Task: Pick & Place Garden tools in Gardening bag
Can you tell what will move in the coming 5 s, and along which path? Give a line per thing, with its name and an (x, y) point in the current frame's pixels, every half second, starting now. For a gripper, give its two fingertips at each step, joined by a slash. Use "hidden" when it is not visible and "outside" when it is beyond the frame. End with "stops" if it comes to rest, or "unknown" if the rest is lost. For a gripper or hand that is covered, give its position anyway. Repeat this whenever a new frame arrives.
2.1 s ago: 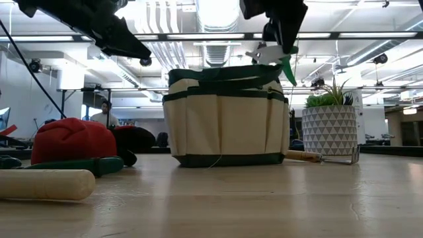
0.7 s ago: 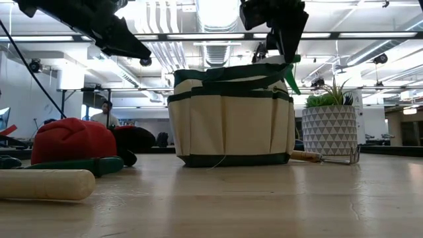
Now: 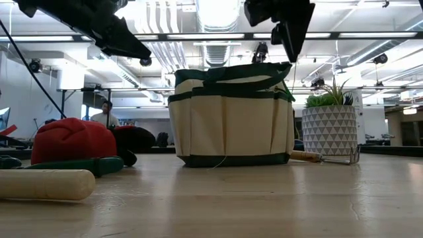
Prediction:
robot's left gripper: (149, 58)/(151, 55) (149, 58)/(151, 56) (142, 80)/(146, 76) (132, 76)/(133, 66) (112, 90)/(114, 77) (98, 107)/(105, 97) (74, 114)/(80, 100) (93, 125)/(105, 115) (93, 147)/(106, 141) (96, 161)/(106, 158) (101, 162)/(104, 161)
robot's right gripper: (297, 54)/(294, 62) (292, 29)/(291, 36) (323, 13)/(322, 15) (350, 41)/(350, 41) (365, 39)/(365, 39) (350, 30)/(350, 30) (349, 31)/(349, 31) (349, 31)/(349, 31) (349, 31)/(349, 31) (351, 36)/(351, 36) (350, 36)/(350, 36)

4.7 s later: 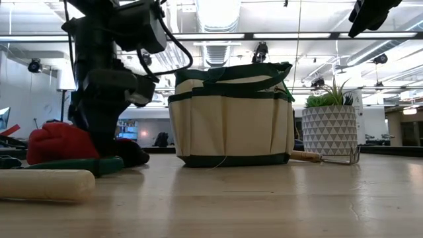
red and black gardening gloves: (85, 146) (90, 145) (105, 110) (141, 59) (174, 15) (195, 10) (203, 11) (206, 18) (207, 26) (209, 35) (216, 45)
robot's left gripper: (98, 163)/(105, 161) (106, 159)/(106, 159) (115, 121)/(115, 120) (174, 25)/(175, 23) outside outside outside (212, 6)/(213, 3) (214, 14)/(215, 12) (212, 25)/(213, 22) (224, 47)/(225, 45)

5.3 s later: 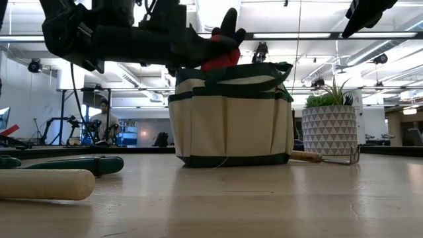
green-handled pruning shears: (276, 91) (276, 91) (274, 91) (271, 93) (270, 93) (270, 93) (270, 93) (269, 93) (265, 92) stops
red and black gardening gloves: (221, 50) (223, 65) (219, 77) (225, 83) (224, 85) hidden hidden hidden hidden hidden hidden
beige and green gardening bag: (231, 116) (231, 116) (229, 116) (229, 116) (229, 116) (229, 116) (229, 116) (225, 116) (220, 116) stops
robot's left gripper: (225, 53)/(227, 51) (224, 69)/(225, 68) (222, 82)/(223, 81) (227, 91)/(228, 91) (225, 88)/(228, 86) (210, 83)/(213, 78) (200, 88)/(200, 84) (176, 84)/(174, 81) (162, 58)/(160, 50) (152, 21)/(151, 12) (130, 20)/(128, 8)
robot's right gripper: (344, 37)/(344, 37) (344, 43)/(344, 43) (347, 51)/(347, 51) stops

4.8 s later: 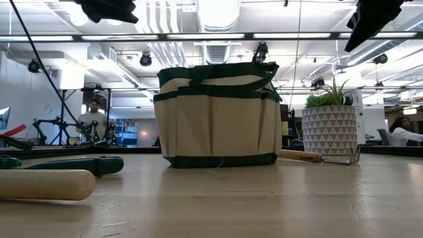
robot's left gripper: (139, 20)/(136, 9) (116, 13)/outside (84, 19)/outside (43, 63)/(40, 38) outside outside outside outside outside outside outside
robot's right gripper: (347, 51)/(347, 51) (347, 51)/(347, 51) (346, 51)/(346, 51) (345, 50)/(345, 50) (342, 48)/(342, 48) (342, 48)/(342, 48) (341, 47)/(341, 47) (341, 47)/(341, 47) (339, 47)/(339, 47) (364, 33)/(364, 33) (385, 16)/(385, 16)

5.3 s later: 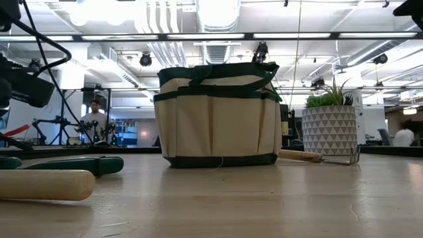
slim dark green garden tool: (1, 163) (5, 162) (15, 153) (39, 129) (63, 106) (93, 83) (111, 61) (121, 48) (126, 31) (134, 28) (147, 29)
robot's left gripper: outside outside/(0, 167) (5, 164)/(5, 165) (48, 121)/(48, 120) (90, 95)/(90, 94) (122, 60)/(123, 59) (135, 37)/(136, 36) (145, 9)/(144, 7) (135, 0)/outside outside (152, 7)/(152, 5)

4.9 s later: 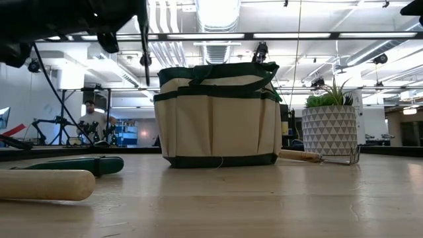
beige and green gardening bag: (218, 116) (219, 116) (220, 116) (220, 116) (221, 116) (221, 116) (224, 116) (231, 116) (238, 117) stops
slim dark green garden tool: (143, 27) (161, 36) (174, 45) (168, 49) (166, 49) (164, 45) (167, 46) (179, 60) (191, 75) (194, 81) (195, 85)
robot's left gripper: (147, 1)/outside (165, 12)/(165, 10) (175, 23)/(176, 21) (168, 26)/(168, 25) (169, 34)/(169, 33) (168, 18)/(168, 17) (169, 21)/(169, 19) (174, 40)/(175, 39) (194, 46)/(195, 45) (194, 53)/(194, 52) (196, 47)/(197, 45)

